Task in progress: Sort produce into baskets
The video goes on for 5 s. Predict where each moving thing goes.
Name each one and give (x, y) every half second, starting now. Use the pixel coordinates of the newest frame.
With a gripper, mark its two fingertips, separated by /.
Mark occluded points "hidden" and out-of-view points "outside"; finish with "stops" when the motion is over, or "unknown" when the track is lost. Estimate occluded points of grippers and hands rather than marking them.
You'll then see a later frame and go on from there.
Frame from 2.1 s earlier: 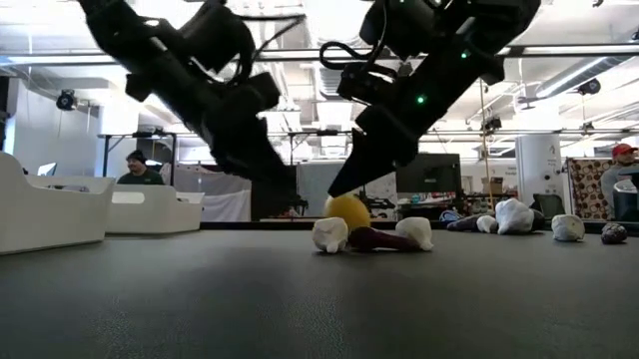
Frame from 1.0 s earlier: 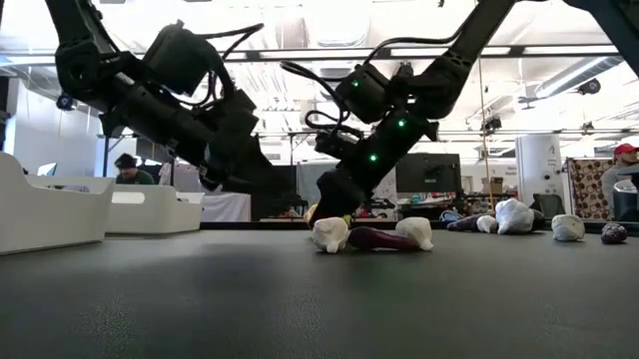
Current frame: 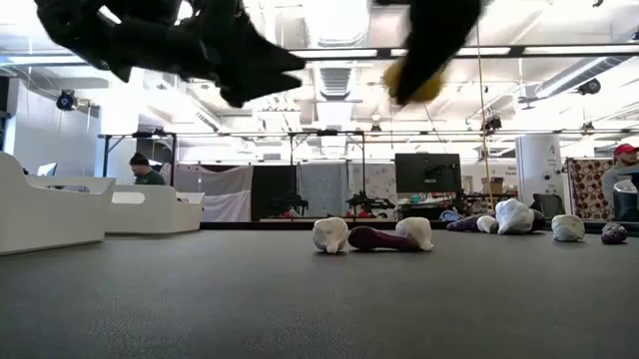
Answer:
slender purple eggplant: (382, 239) (382, 239) (382, 239) (382, 239) (382, 240) (382, 241) (374, 241) (260, 152) (67, 142) hidden hidden
white garlic bulb: (330, 234) (330, 234) (330, 234) (330, 234) (319, 234) (299, 233) (292, 234) stops
left gripper: (302, 84)/(307, 64) (352, 89)/(359, 74) (402, 94)/(411, 85) (394, 104)/(406, 93) (385, 156)/(397, 144) (375, 235)/(386, 223) (372, 250)/(379, 243) (258, 160)/(267, 156) (58, 147)/(70, 143) (7, 193)/(20, 189) (1, 207)/(24, 201)
right gripper: (398, 106)/(410, 98) outside outside outside outside outside (484, 17)/(479, 9) (473, 41)/(468, 33) (469, 44)/(464, 36) stops

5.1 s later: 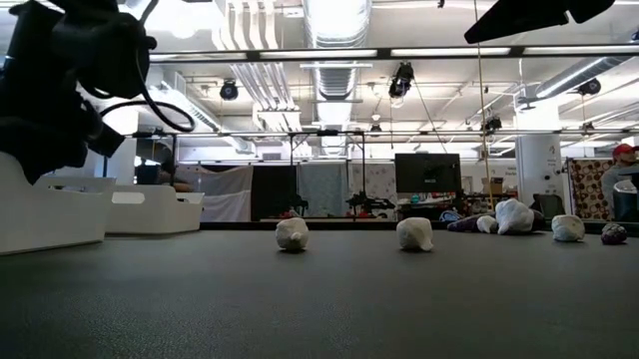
large dark eggplant: (496, 222) (496, 222) (496, 222) (496, 222) (496, 222) (491, 217) (466, 192) (408, 177) (347, 201) (330, 226) (330, 226)
left gripper: (0, 207)/(25, 201) (150, 118)/(168, 112) (269, 73)/(277, 58) (309, 67)/(312, 46) (310, 68)/(312, 48) (303, 73)/(306, 55) (272, 96)/(276, 86) (221, 124)/(226, 118) (209, 134)/(215, 126) (249, 143)/(255, 132) (302, 175)/(310, 162)
right gripper: (468, 44)/(463, 36) (460, 42)/(455, 33) (442, 100)/(436, 91) (440, 173)/(452, 167) (455, 218)/(477, 209) (462, 227)/(473, 220) (442, 198)/(454, 192) (382, 173)/(392, 167) (320, 198)/(329, 189) (326, 194)/(329, 179) (385, 113)/(378, 88)

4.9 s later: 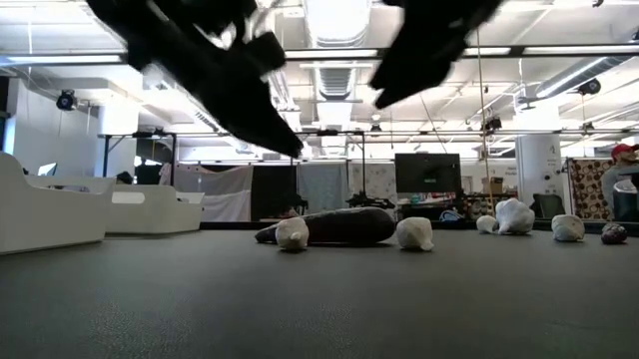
large dark eggplant: (330, 226) (330, 226) (321, 225) (211, 157) (61, 137) hidden hidden hidden hidden hidden hidden
left gripper: (297, 159)/(304, 147) (321, 239)/(333, 223) (313, 240)/(321, 231) (194, 164)/(206, 157) (43, 148)/(55, 141) (42, 187)/(56, 180) (41, 189)/(54, 183) (108, 114)/(117, 104) (251, 38)/(256, 26) (303, 48)/(307, 37) (302, 76)/(306, 62)
right gripper: (377, 109)/(369, 85) (414, 131)/(412, 103) (420, 135)/(422, 106) (437, 134)/(442, 107) (460, 107)/(468, 81) (454, 94)/(454, 80) (451, 91)/(447, 83) (445, 122)/(439, 115) (466, 140)/(460, 132) (556, 174)/(545, 162) (623, 222)/(607, 210)

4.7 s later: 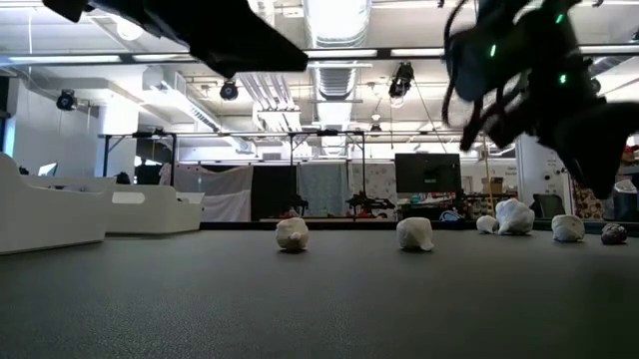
small speckled eggplant: (614, 234) (614, 235) (605, 236) (545, 227) (376, 190) (327, 213) (319, 229) stops
left gripper: (305, 71)/(309, 57) (302, 78)/(306, 64) (284, 66)/(289, 55) (213, 25)/(221, 22) outside outside outside outside outside outside outside
right gripper: (603, 199)/(589, 185) (628, 232)/(612, 222) (620, 244)/(606, 238) (567, 237)/(555, 231) (390, 208)/(384, 200) (343, 229)/(338, 221) (402, 235)/(398, 226) (510, 222)/(508, 211) (617, 209)/(617, 196) (637, 230)/(637, 217) (637, 238)/(637, 228)

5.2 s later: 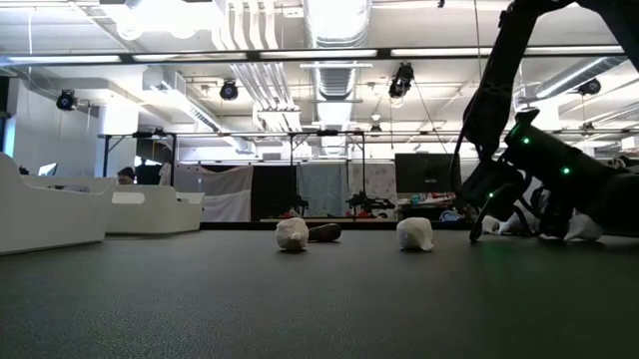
small speckled eggplant: (316, 233) (316, 233) (316, 233) (316, 233) (316, 233) (316, 233) (316, 233) (309, 234) (257, 158) (82, 124) hidden
small purple eggplant: hidden hidden (478, 205) (371, 221) (337, 232) stops
white garlic bulb: (292, 234) (292, 234) (292, 234) (292, 234) (292, 234) (292, 234) (292, 234) (295, 234) (256, 234) stops
white garlic bulb: (583, 227) (548, 227) (467, 226) (378, 224) stops
left gripper: outside outside outside (279, 62)/(288, 48) (285, 119)/(306, 105) (296, 175)/(316, 177) (296, 217)/(332, 220) (310, 244)/(326, 234) (267, 172)/(277, 167) (93, 143)/(102, 138) (55, 191)/(68, 185)
right gripper: (637, 238)/(637, 229) (573, 213)/(568, 206) (476, 205)/(469, 197) (367, 221)/(362, 210) (345, 219)/(336, 208) (397, 136)/(394, 130) (395, 109)/(390, 100) stops

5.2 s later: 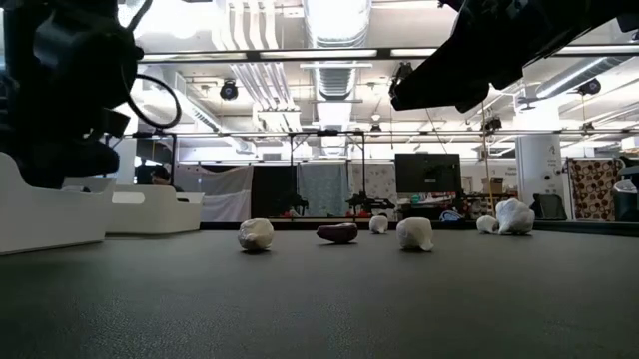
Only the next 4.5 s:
small purple eggplant: (337, 233) (337, 233) (337, 233) (337, 233) (339, 233) (292, 211) (170, 154) (62, 145) hidden hidden
white plastic basket: (52, 209) (45, 210) (47, 210) (47, 210) (47, 210) (47, 210) (47, 210) (47, 210) (47, 210) (67, 211)
left gripper: (40, 210)/(55, 203) (34, 204)/(65, 200) (201, 110)/(212, 106) (302, 167)/(327, 161) (333, 228)/(359, 227) (305, 221)/(317, 214) (173, 161)/(185, 157) (60, 156)/(73, 151) (29, 195)/(45, 190) (57, 212)/(85, 206)
right gripper: (395, 111)/(390, 102) (395, 112)/(391, 103) (429, 76)/(424, 67) (454, 80)/(450, 71) (455, 83)/(450, 74) (457, 85)/(452, 76) stops

